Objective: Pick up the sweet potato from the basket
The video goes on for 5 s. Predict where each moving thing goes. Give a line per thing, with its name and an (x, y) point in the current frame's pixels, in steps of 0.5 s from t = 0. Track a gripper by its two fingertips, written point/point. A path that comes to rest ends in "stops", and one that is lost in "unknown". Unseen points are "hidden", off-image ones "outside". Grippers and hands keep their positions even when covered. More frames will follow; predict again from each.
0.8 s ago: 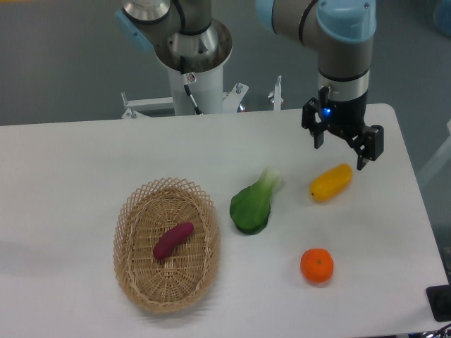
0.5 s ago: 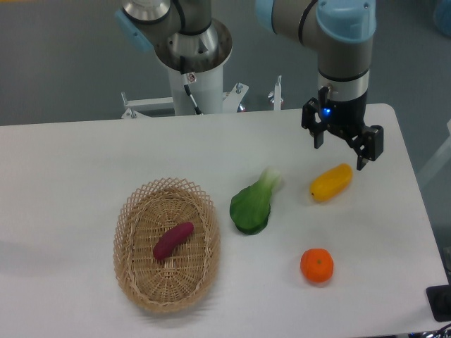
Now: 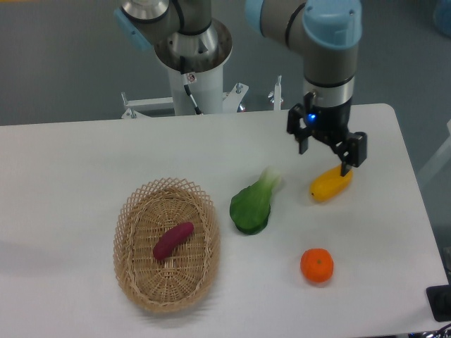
purple sweet potato: (173, 241) (173, 241) (173, 241) (173, 241) (173, 241) (173, 241) (174, 241) (178, 244) (186, 247) (198, 249) (261, 214)
gripper: (348, 170)/(310, 150) (289, 196)/(245, 184) (231, 228)/(192, 213) (199, 249)/(167, 229) (188, 250)/(157, 229) (182, 250)/(152, 230) (178, 252)/(160, 239) (177, 251)/(163, 241) (175, 252)/(165, 245) (200, 254)/(188, 248) (266, 220)/(252, 214)

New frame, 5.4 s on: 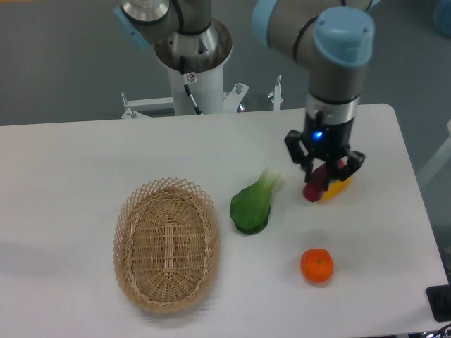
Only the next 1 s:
purple sweet potato: (321, 182) (349, 167) (352, 167)
gripper: (323, 186)/(309, 181) (354, 171)/(340, 165) (357, 172)/(343, 166)

